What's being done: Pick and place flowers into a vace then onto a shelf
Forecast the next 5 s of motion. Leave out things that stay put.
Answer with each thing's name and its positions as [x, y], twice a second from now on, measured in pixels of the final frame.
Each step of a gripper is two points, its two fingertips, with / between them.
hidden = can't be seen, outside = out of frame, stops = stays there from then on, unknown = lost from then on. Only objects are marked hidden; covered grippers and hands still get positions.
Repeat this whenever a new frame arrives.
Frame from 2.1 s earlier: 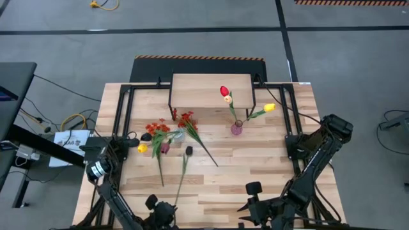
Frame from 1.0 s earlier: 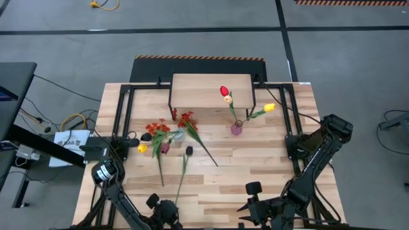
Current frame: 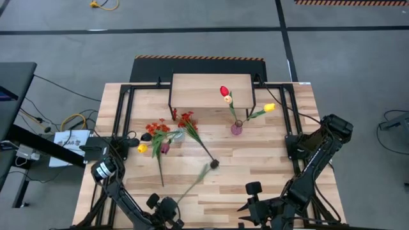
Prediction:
black tulip: [198, 180] [199, 185] [202, 186] [207, 188] [217, 196] [222, 201] [224, 201] [222, 203] [222, 204] stops
robot's left gripper: [173, 206]/[173, 206] [175, 211]/[175, 211] [180, 208]/[180, 208] [180, 212]/[180, 212] [184, 218]/[184, 218] [187, 220]/[187, 220] stops
robot's right gripper: [239, 218]/[238, 212] [239, 219]/[238, 213] outside/[245, 229] outside outside outside/[239, 226] [214, 227]/[214, 221] [210, 226]/[209, 215] [210, 220]/[211, 204] [211, 212]/[212, 199] [211, 207]/[212, 202]

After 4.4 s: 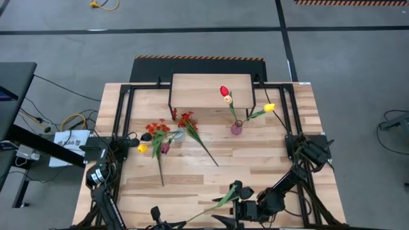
black tulip: [222, 204] [221, 206] [221, 208] [227, 210] [244, 202] [249, 190] [251, 177] [248, 168] [245, 162] [243, 151] [249, 130]
robot's left gripper: [186, 221]/[186, 221] [186, 221]/[186, 221] [185, 221]/[186, 222] [184, 219]/[187, 227] outside outside outside [155, 180]/[151, 193] [149, 154]/[145, 164] [149, 155]/[146, 165] [147, 156]/[143, 166]
robot's right gripper: [212, 214]/[213, 200] [211, 208]/[212, 200] [213, 208]/[213, 208] [217, 210]/[217, 210] [230, 202]/[230, 202] [239, 179]/[239, 179] [238, 173]/[238, 173] [237, 166]/[237, 166] [234, 160]/[234, 160] [233, 149]/[233, 149] [240, 127]/[240, 127]

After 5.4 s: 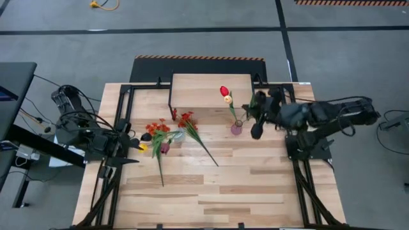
black tulip: [253, 107] [251, 96] [249, 96] [247, 96] [243, 96] [242, 95] [241, 105] stops
robot's right gripper: [242, 107]/[242, 107] [244, 97]/[244, 97] [240, 96]/[240, 96] [241, 96]/[241, 96] [235, 98]/[235, 98] [236, 97]/[236, 97] [237, 101]/[237, 98] [241, 105]/[241, 100] [250, 102]/[251, 96] [255, 97]/[257, 91] [254, 103]/[254, 96]

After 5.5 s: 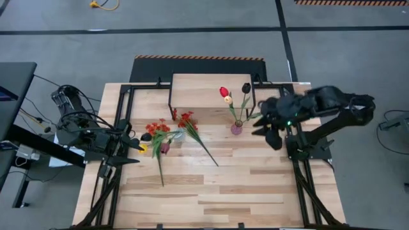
robot's left gripper: [144, 151]/[140, 161] [141, 159]/[136, 169] [142, 159]/[137, 169] stops
robot's right gripper: [252, 133]/[253, 127] [252, 164]/[254, 158] [237, 181]/[240, 176] [214, 175]/[218, 172] [203, 156]/[206, 153] [194, 169]/[195, 164] [208, 178]/[208, 173] [208, 170]/[209, 166] [202, 159]/[205, 153] [205, 157]/[210, 149] [207, 157]/[213, 149]

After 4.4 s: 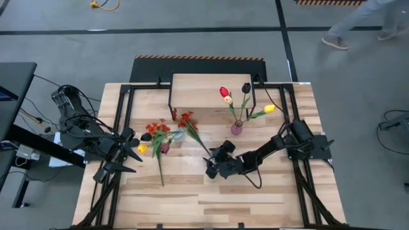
red flower bunch: [193, 132] [193, 132] [193, 132] [193, 132] [193, 132] [193, 132] [196, 131] [198, 130] [210, 133] [209, 141] [206, 140]
robot's right gripper: [203, 157]/[209, 149] [206, 157]/[212, 150] [209, 157]/[214, 151] [210, 159]/[214, 153] [212, 159]/[215, 154] [214, 155]/[215, 154] [214, 153]/[214, 153] [216, 151]/[216, 151] [231, 156]/[231, 156] [231, 162]/[231, 162] [231, 161]/[231, 161]

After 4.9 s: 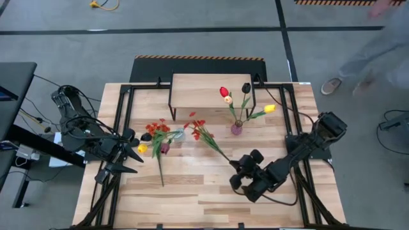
red flower bunch: [207, 139] [203, 144] [199, 149] [196, 151] [192, 149] [191, 149] [200, 152] [201, 164] [199, 167] [199, 160] [183, 145]
black tulip: [158, 135] [158, 135] [158, 135] [159, 136] [159, 136] [157, 144] [157, 145] [157, 145] [157, 145] [157, 145] hidden
purple tulip: [168, 144] [168, 144] [168, 144] [168, 144] [169, 143] [176, 140] [177, 139] [178, 139] [178, 139] [178, 139] hidden
robot's left gripper: [143, 163]/[138, 172] [143, 162]/[137, 172] [142, 162]/[136, 172] [142, 162]/[136, 172] [143, 163]/[137, 172] [145, 165]/[139, 174] [144, 165]/[139, 175] [144, 165]/[137, 174] [146, 167]/[140, 178] [158, 159]/[154, 170] [177, 158]/[173, 169]
robot's right gripper: [231, 162]/[231, 162] [229, 160]/[229, 160] [225, 159]/[225, 159] [208, 164]/[210, 158] [203, 167]/[207, 159] [207, 162]/[207, 161] [213, 162]/[213, 161] [220, 172]/[220, 172] [217, 185]/[217, 185] [216, 164]/[216, 164] [200, 153]/[200, 153]

